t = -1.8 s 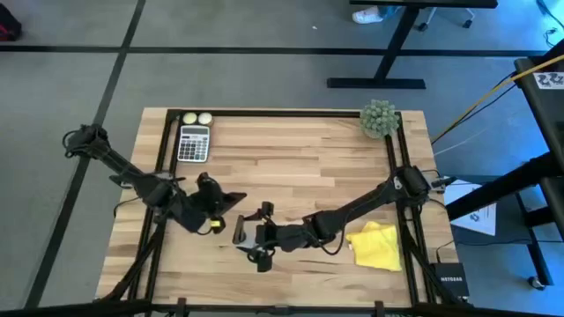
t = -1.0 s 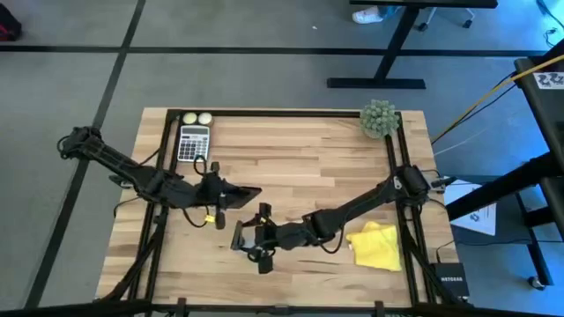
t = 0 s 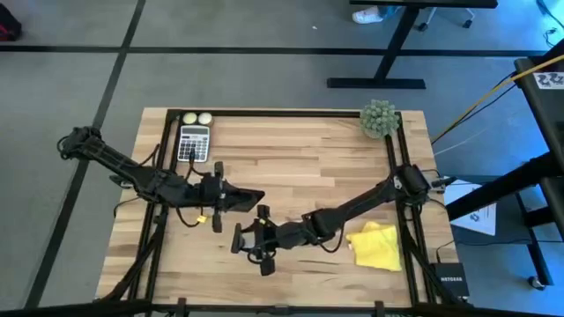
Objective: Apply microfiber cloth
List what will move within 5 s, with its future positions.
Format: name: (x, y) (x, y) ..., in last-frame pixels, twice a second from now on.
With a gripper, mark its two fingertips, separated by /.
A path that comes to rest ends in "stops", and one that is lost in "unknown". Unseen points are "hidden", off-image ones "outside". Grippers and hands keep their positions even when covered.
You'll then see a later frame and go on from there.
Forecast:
black smartphone: (246, 200) (246, 196) (256, 188) (292, 202) (306, 210) (306, 203) (307, 196) (309, 191) (310, 191) (310, 190) (311, 194)
yellow microfiber cloth: (375, 246) (375, 246) (375, 246) (375, 246) (374, 247) (360, 248) (328, 222) (308, 206) (305, 211) (303, 210) (301, 224)
left gripper: (247, 201)/(246, 195) (246, 197)/(245, 192) (255, 189)/(255, 184) (292, 203)/(293, 197) (305, 211)/(307, 206) (306, 204)/(307, 199) (307, 197)/(307, 191) stops
right gripper: (237, 249)/(240, 231) (244, 246)/(245, 219) (297, 225)/(296, 197) (336, 246)/(336, 222) (367, 250)/(375, 235) (363, 247)/(367, 242) (332, 226)/(335, 221) (312, 213)/(315, 208) (312, 215)/(315, 211) (309, 215)/(312, 210) (307, 226)/(309, 221)

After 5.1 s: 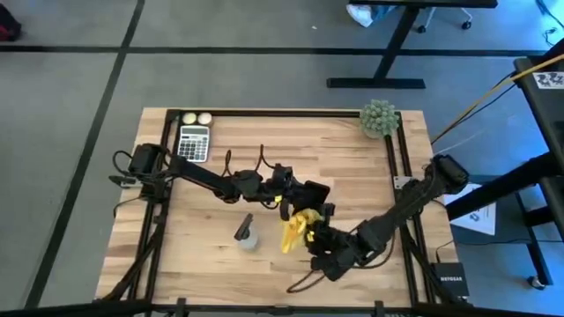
black smartphone: (311, 195) (311, 195) (311, 196) (311, 197) (310, 198) (310, 195) (310, 197) (309, 204) (308, 207) (309, 199) (310, 198)
yellow microfiber cloth: (300, 228) (306, 207) (300, 225) (309, 216) (319, 198) (310, 198) (306, 201) (316, 195) (318, 192) (313, 197) (311, 220)
right gripper: (307, 229)/(309, 225) (312, 213)/(315, 209) (305, 228)/(308, 223) (316, 221)/(319, 217) (327, 205)/(330, 200) (315, 206)/(319, 201) (313, 210)/(316, 205) (325, 205)/(329, 201) (330, 202)/(334, 197) (322, 206)/(325, 201) (321, 227)/(324, 222)

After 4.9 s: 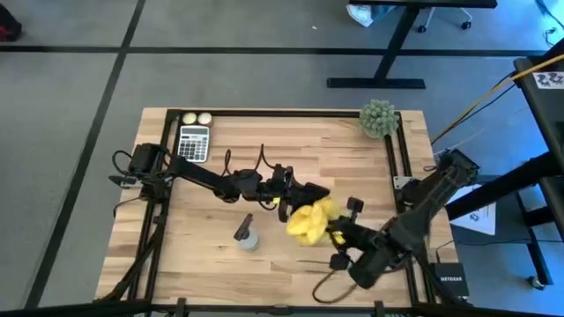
black smartphone: (310, 198) (310, 196) (309, 203) (317, 205) (284, 190) (268, 185) (264, 185) stops
yellow microfiber cloth: (314, 219) (299, 225) (340, 235) (336, 247) (299, 225) (279, 215) (270, 214) (266, 211) (265, 206) (289, 217) (318, 225)
left gripper: (307, 198)/(308, 193) (307, 196)/(308, 191) (307, 203)/(308, 198) (316, 206)/(317, 201) (283, 191)/(283, 186) (267, 186)/(266, 180) (263, 187)/(261, 182) stops
right gripper: (325, 227)/(328, 222) (304, 228)/(307, 224) (346, 243)/(350, 238) (346, 252)/(350, 247) (304, 227)/(305, 222) (280, 216)/(281, 211) (269, 214)/(270, 209) (265, 210)/(266, 205) (264, 204)/(265, 199) (287, 216)/(289, 210) (317, 226)/(320, 221)

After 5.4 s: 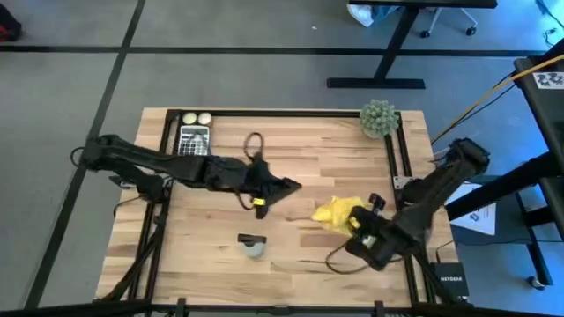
black smartphone: (281, 190) (300, 192) (308, 195) (306, 196) (303, 197) (302, 204) (301, 208) stops
yellow microfiber cloth: (339, 214) (348, 220) (354, 222) (352, 222) (350, 221) (349, 220) (345, 218) (337, 213) (329, 207) (312, 208) (306, 210)
left gripper: (281, 191)/(280, 186) (299, 194)/(299, 189) (308, 197)/(308, 191) (306, 198)/(306, 193) (304, 198)/(304, 193) (302, 205)/(303, 200) (301, 210)/(301, 205) (298, 211)/(300, 206) stops
right gripper: (346, 217)/(350, 212) (357, 225)/(360, 220) (361, 230)/(365, 225) (358, 229)/(362, 224) (356, 229)/(360, 223) (355, 228)/(359, 223) (349, 225)/(352, 220) (336, 217)/(339, 212) (323, 210)/(325, 205) (307, 209)/(309, 203) (307, 209)/(308, 204)

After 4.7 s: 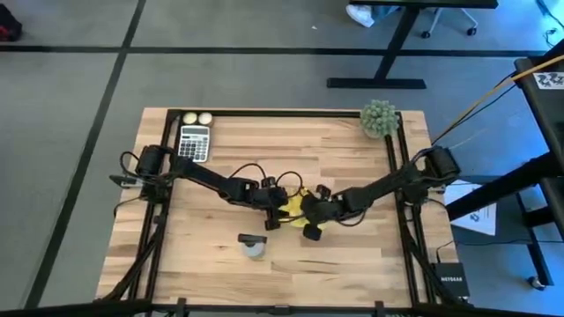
yellow microfiber cloth: (302, 210) (309, 210) (306, 180) (304, 195) (301, 209) (317, 213) (301, 205) (293, 205) (296, 199) (300, 194) (295, 200)
right gripper: (300, 210)/(301, 204) (311, 209)/(313, 203) (313, 190)/(316, 185) (312, 201)/(314, 196) (311, 212)/(313, 207) (329, 212)/(330, 207) (309, 206)/(311, 201) (293, 205)/(294, 200) (298, 203)/(300, 197) (304, 200)/(306, 195) (292, 203)/(293, 197)

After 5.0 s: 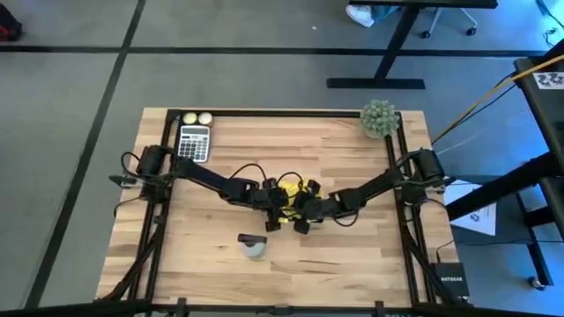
yellow microfiber cloth: (295, 200) (330, 200) (311, 210) (326, 204) (317, 208) (320, 208) (321, 206) (316, 207) (315, 210) (313, 210) (308, 207)
right gripper: (292, 203)/(293, 197) (323, 206)/(326, 201) (298, 210)/(300, 204) (315, 212)/(318, 206) (305, 209)/(308, 204) (308, 209)/(311, 204) (309, 209)/(312, 204) (296, 209)/(299, 203) (291, 213)/(294, 208) (295, 215)/(298, 210) (301, 212)/(303, 207)

